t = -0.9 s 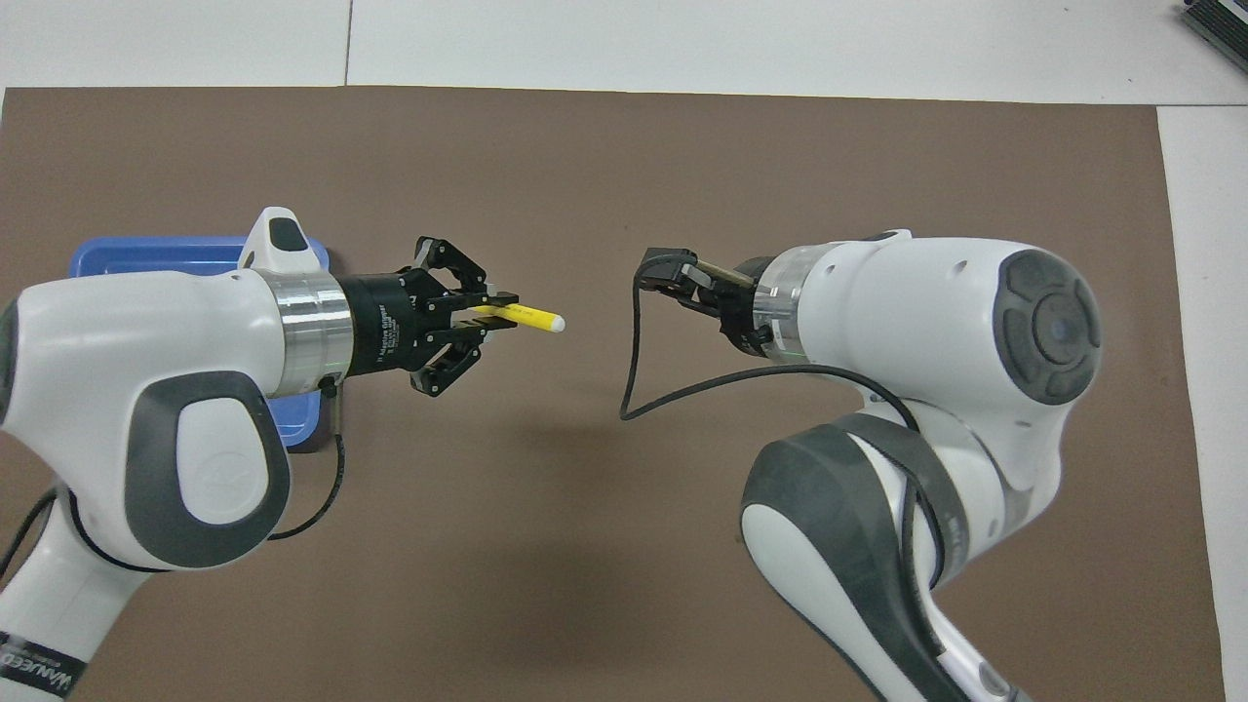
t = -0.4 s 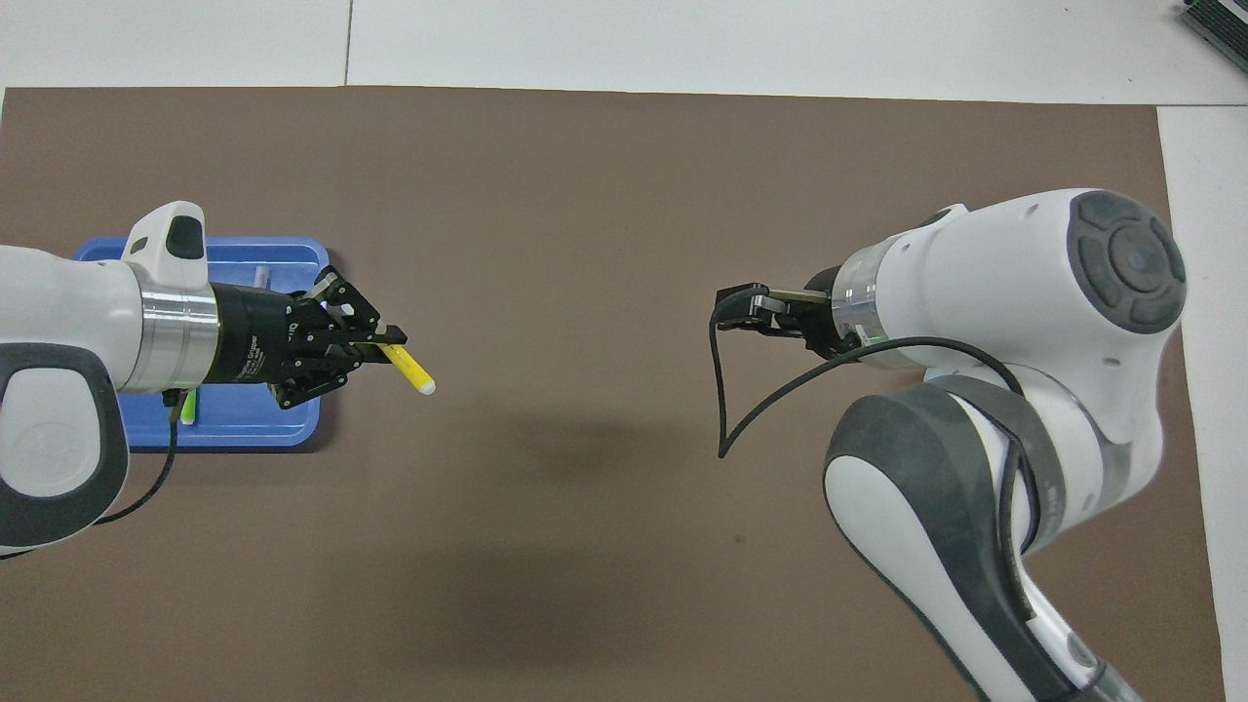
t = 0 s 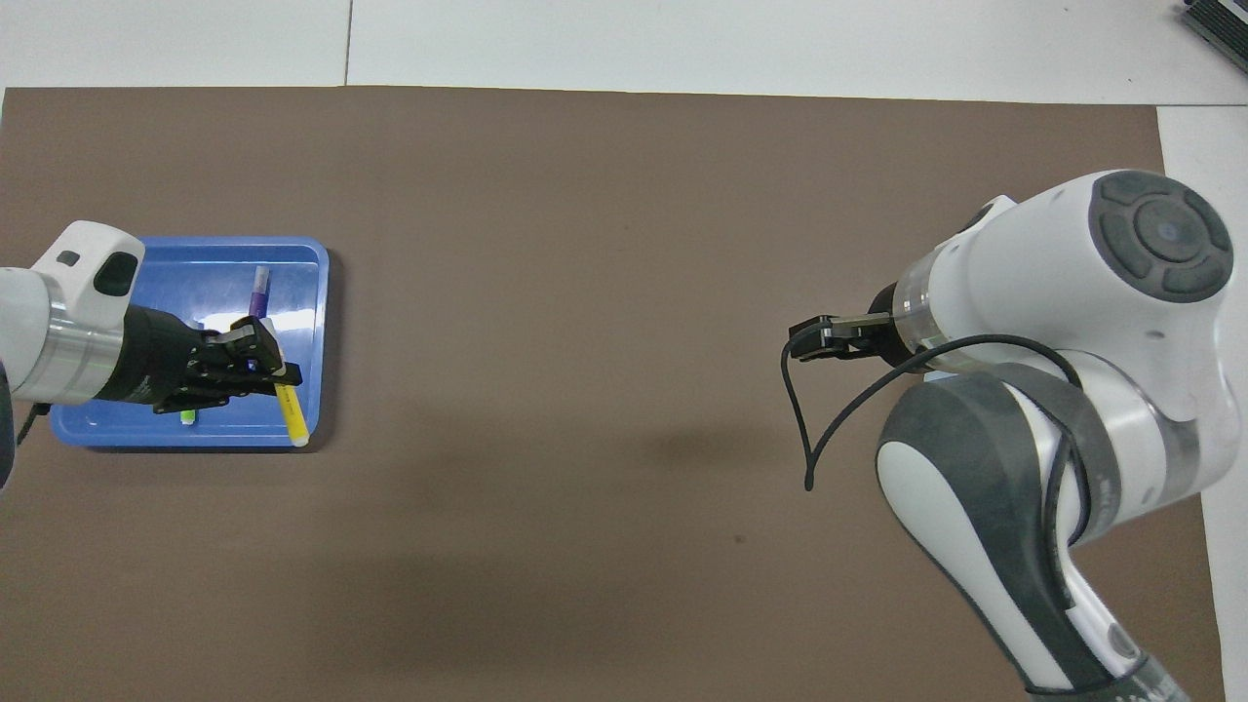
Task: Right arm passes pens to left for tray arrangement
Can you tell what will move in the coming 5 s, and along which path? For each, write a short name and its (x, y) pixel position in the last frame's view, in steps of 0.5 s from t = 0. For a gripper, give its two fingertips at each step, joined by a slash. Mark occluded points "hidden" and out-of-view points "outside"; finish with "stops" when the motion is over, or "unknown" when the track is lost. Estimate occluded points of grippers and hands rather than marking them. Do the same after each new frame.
yellow pen: (285, 396) (187, 394) (152, 392) (130, 380) (126, 367) (122, 362) (127, 353) (132, 345) stops
robot's left gripper: (299, 372)/(287, 380) (201, 388)/(188, 392) (163, 386)/(150, 389) (140, 377)/(126, 379) (134, 363)/(121, 363) (128, 358)/(115, 359) (135, 344)/(122, 345) (143, 338)/(110, 339) (147, 329)/(81, 332) (123, 294)/(53, 301) (78, 257)/outside
robot's right gripper: (891, 349)/(805, 350) (1001, 346)/(908, 353) (1031, 352)/(932, 358) (1018, 345)/(922, 350) (1025, 339)/(930, 342) (1036, 333)/(939, 338) (1036, 333)/(939, 338) (1055, 325)/(956, 328) stops

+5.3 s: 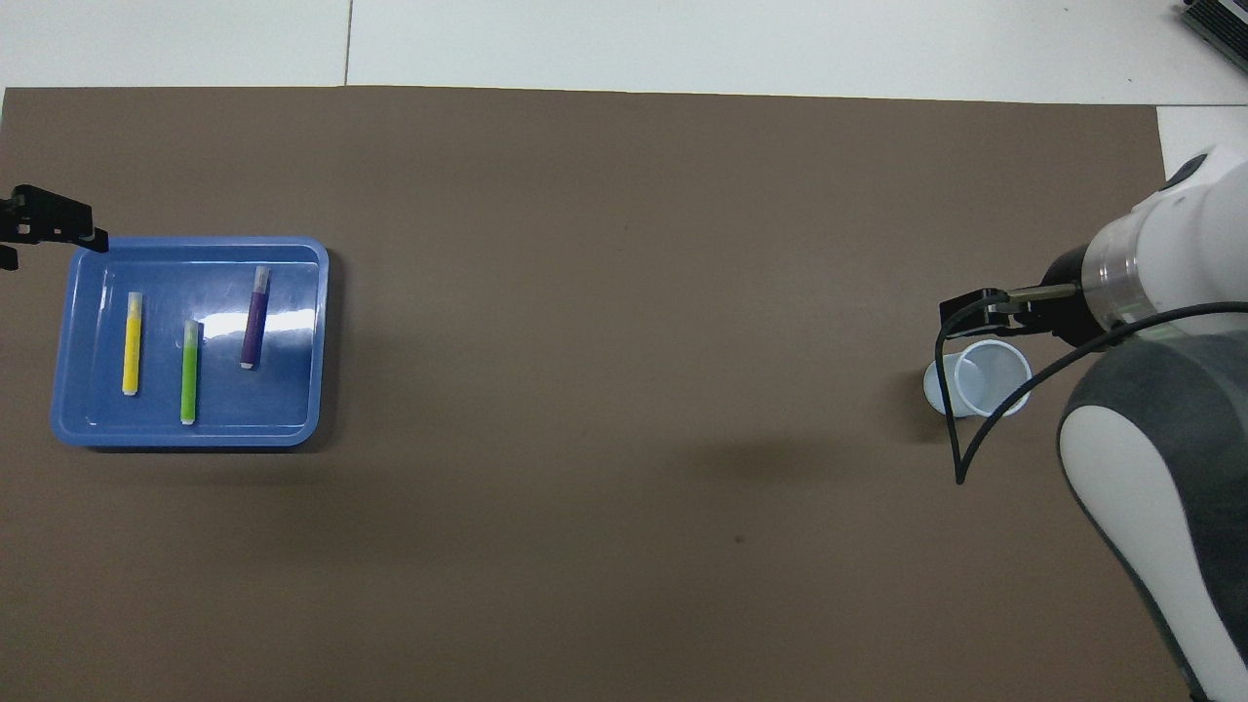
robot's left gripper: (95, 241)/(10, 257) (106, 226)/(9, 247) (133, 235)/(21, 251) (104, 280)/outside (138, 293)/(22, 308) (128, 312)/(14, 323) stops
robot's right gripper: (1055, 323)/(955, 327) (1055, 323)/(955, 327) (1055, 323)/(955, 327) (1055, 323)/(955, 327) (1054, 332)/(954, 337) (1057, 338)/(957, 343) (1062, 338)/(961, 342) (1069, 341)/(966, 345) (1118, 337)/(1010, 337) (1179, 337)/(1071, 327) (1191, 339)/(1083, 327)

